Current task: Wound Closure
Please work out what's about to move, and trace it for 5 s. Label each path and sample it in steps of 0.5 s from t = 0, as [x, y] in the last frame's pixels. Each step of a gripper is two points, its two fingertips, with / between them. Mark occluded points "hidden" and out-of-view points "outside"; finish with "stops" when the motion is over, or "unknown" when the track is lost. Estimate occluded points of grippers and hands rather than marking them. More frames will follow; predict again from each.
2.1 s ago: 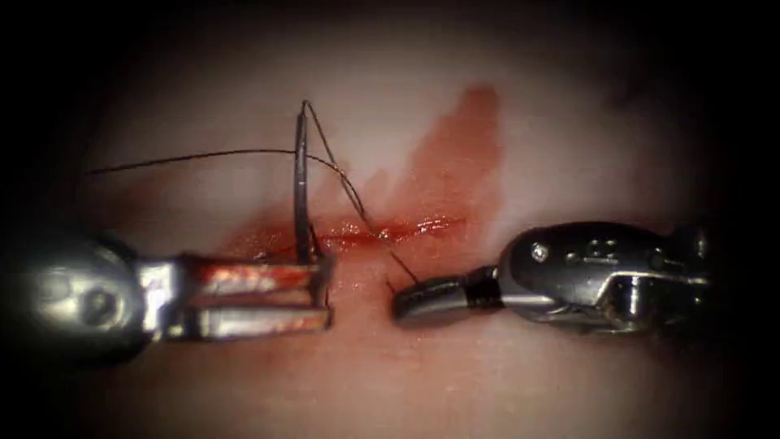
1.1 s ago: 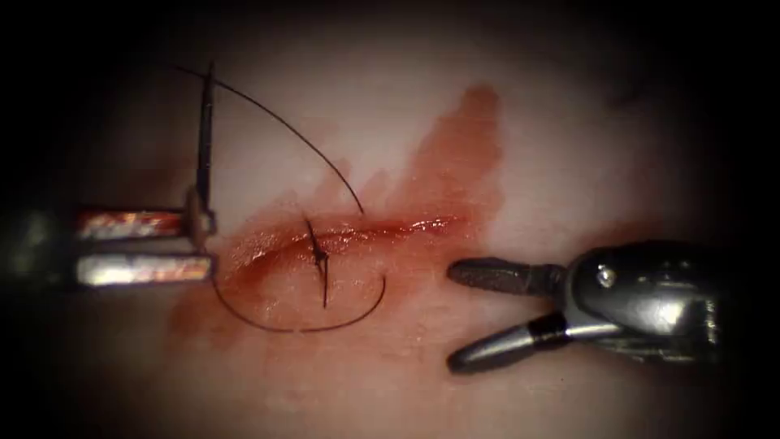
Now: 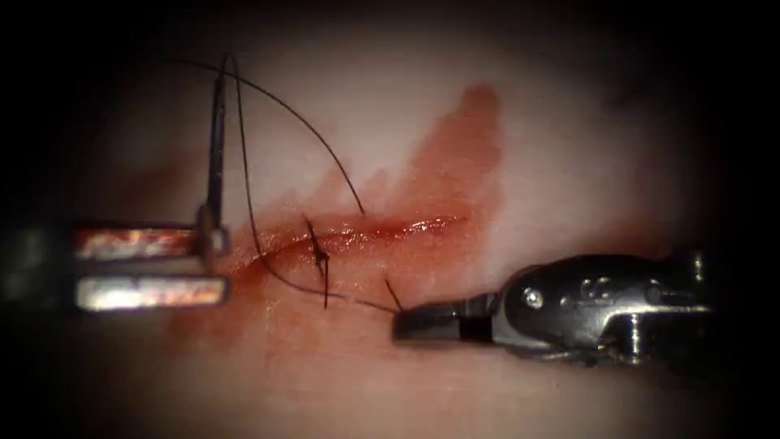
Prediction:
curved suture needle: [216, 157] [217, 162] [171, 149] [162, 147] [165, 150] [168, 155] [161, 156] [128, 153] stops
black suture thread: [282, 190] [268, 201] [238, 215] [237, 207] [246, 186] [256, 213] [340, 197] [302, 227] [297, 233] [291, 223] [280, 239]
left gripper: [227, 241]/[227, 290] [228, 249]/[228, 296] [172, 229]/[174, 276] [162, 224]/[163, 269] [167, 229]/[169, 275] [172, 234]/[174, 279] [162, 232]/[165, 276] [120, 222]/[124, 264] [116, 224]/[120, 267] [121, 228]/[123, 271] [122, 229]/[124, 273]
right gripper: [395, 320]/[394, 333] [375, 437]/[375, 437] [396, 344]/[412, 437] [396, 275]/[397, 352] [354, 314]/[354, 328] [376, 404]/[378, 417] [436, 420]/[441, 436] [446, 324]/[462, 423] [410, 266]/[418, 363] [380, 288]/[381, 331] [380, 390]/[382, 395]

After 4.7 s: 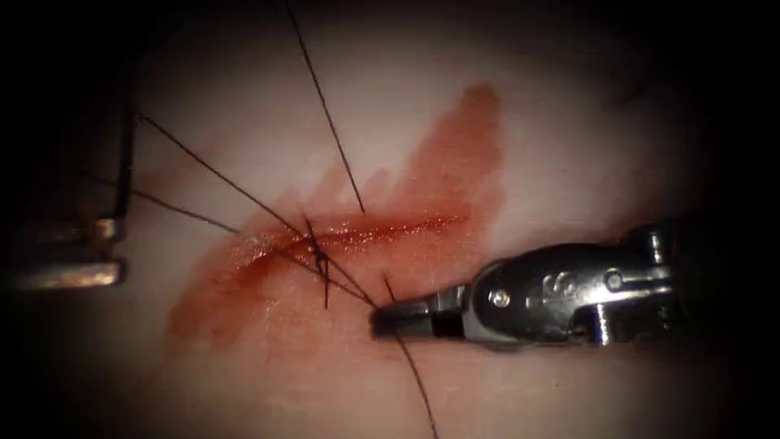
curved suture needle: [126, 159] [126, 159] [119, 159] [112, 159] [106, 173] [122, 183] [117, 183] [112, 182] [104, 180] stops
black suture thread: [286, 216] [275, 255] [282, 233] [300, 240] [294, 233] [278, 180] [283, 210] [271, 239] [257, 238] [257, 239] [295, 175]
left gripper: [123, 229]/[124, 272] [122, 229]/[123, 273] [117, 227]/[118, 270] [107, 224]/[110, 265] [100, 245]/[104, 288] [119, 257]/[122, 300] [113, 254]/[116, 295] [107, 252]/[109, 292] [97, 251]/[100, 289] stops
right gripper: [372, 316]/[373, 329] [385, 437]/[388, 437] [355, 413]/[378, 437] [494, 287]/[507, 389] [372, 265]/[377, 354] [357, 302]/[357, 317] [378, 382]/[380, 390] [410, 437]/[420, 437] [428, 390]/[445, 415] [417, 266]/[420, 356] [383, 280]/[383, 322]

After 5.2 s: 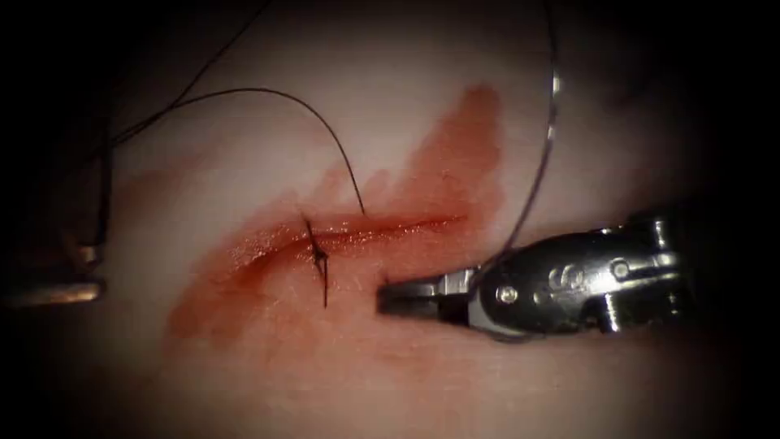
curved suture needle: [105, 182] [104, 183] [92, 183] [80, 192] [73, 221] [86, 241] [98, 250] [109, 245] [118, 241] hidden hidden
black suture thread: [321, 132] [330, 162] [275, 187] [361, 207] [381, 181] [364, 172] [359, 170] [374, 177] [384, 186] [376, 204] [368, 221]
left gripper: [100, 254]/[102, 290] [97, 256]/[100, 291] [84, 253]/[85, 288] [68, 260]/[69, 295] [52, 296]/[53, 326] [76, 316]/[78, 346] [96, 325]/[98, 355] [110, 318]/[113, 347] [116, 298]/[120, 325] [91, 224]/[97, 251] [66, 151]/[74, 177]
right gripper: [378, 294]/[378, 309] [385, 356]/[386, 371] [423, 415]/[426, 419] [437, 399]/[455, 431] [432, 305]/[446, 392] [394, 303]/[400, 345] [379, 327]/[380, 339] [399, 389]/[401, 395] [417, 426]/[421, 434] [424, 359]/[433, 410] [431, 293]/[446, 385]

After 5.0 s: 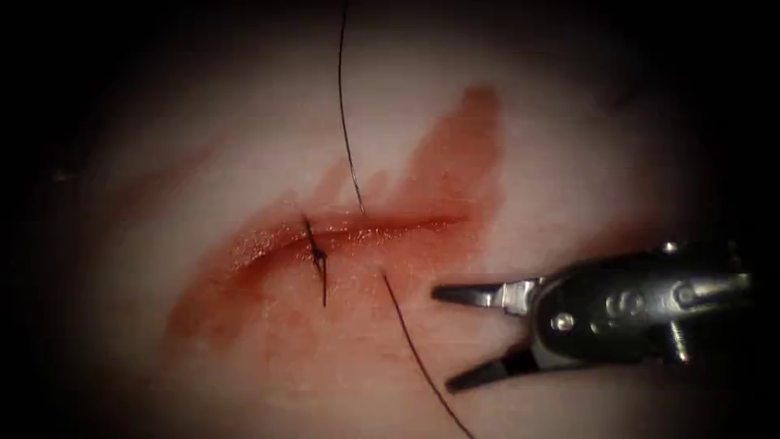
curved suture needle: hidden hidden [102, 149] [99, 152] [95, 154] [94, 157] [93, 159] [92, 159] [90, 161] stops
black suture thread: [368, 221] [360, 183] [357, 171] [357, 209] [333, 203] [320, 217] [313, 185] [303, 178] [296, 186] [289, 194] [307, 199]
left gripper: [66, 151]/[74, 177] [87, 166]/[96, 194] [99, 179]/[108, 210] [95, 183]/[102, 214] [88, 186]/[96, 215] [85, 188]/[93, 218] [84, 189]/[93, 219] [84, 191]/[92, 220] [82, 192]/[90, 222] stops
right gripper: [431, 293]/[446, 385] [406, 296]/[413, 340] [388, 329]/[389, 342] [382, 431]/[385, 437] [407, 437]/[412, 437] [430, 408]/[448, 429] [423, 287]/[434, 379] [399, 258]/[402, 348] [436, 252]/[441, 344] [473, 245]/[480, 340] [438, 193]/[438, 282]

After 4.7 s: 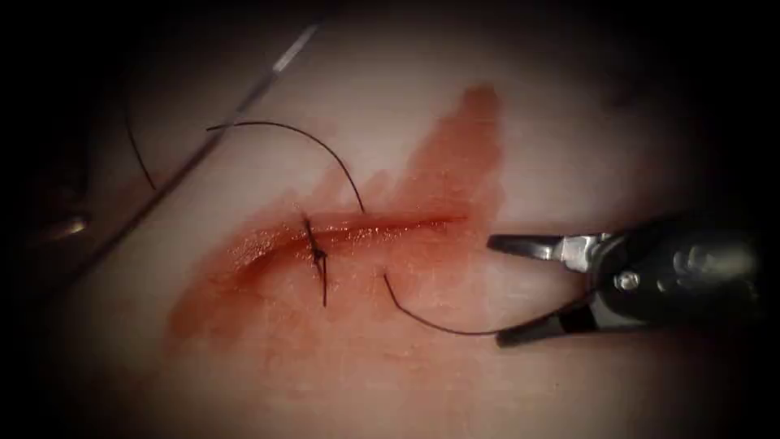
curved suture needle: [88, 163] [89, 166] [88, 169] [91, 169] [117, 161] [144, 154] [166, 180] [188, 206] [201, 222] stops
black suture thread: [286, 198] [321, 201] [350, 204] [363, 207] [350, 210] [338, 213] [346, 211] [355, 209] [361, 207] [361, 207] [369, 211]
left gripper: [79, 195]/[87, 224] [81, 199]/[89, 227] [81, 202]/[89, 230] [84, 200]/[92, 227] [117, 188]/[126, 213] [149, 177]/[160, 198] [161, 203]/[173, 259] [173, 228]/[186, 321] [234, 235]/[248, 342] [368, 212]/[382, 300] [489, 199]/[508, 294]
right gripper: [487, 243]/[496, 339] [405, 160]/[400, 244] [345, 121]/[336, 176] [334, 138]/[331, 158] [385, 127]/[371, 172] [435, 116]/[412, 187] [450, 125]/[428, 196] [464, 135]/[445, 205] [482, 150]/[464, 221] [504, 174]/[489, 245] [515, 188]/[501, 258]

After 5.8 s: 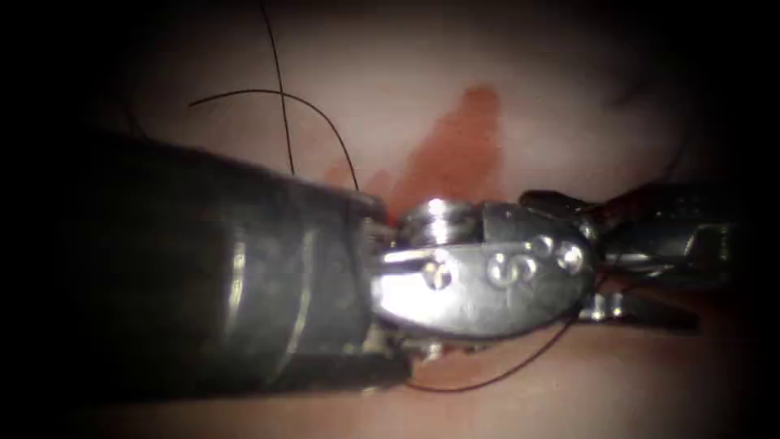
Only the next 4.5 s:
left gripper: [669, 191]/[700, 323] [639, 221]/[645, 256] [591, 202]/[595, 222] [540, 172]/[546, 196] [577, 174]/[604, 247] [627, 172]/[677, 305] [659, 195]/[701, 318] [632, 189]/[650, 247] [641, 190]/[656, 235] [680, 196]/[712, 280]
right gripper: [520, 199]/[507, 265] [513, 203]/[500, 270] [510, 202]/[495, 272] [507, 201]/[491, 274] [523, 204]/[510, 274] [542, 195]/[528, 258] [531, 195]/[520, 261] [524, 198]/[512, 267] stops

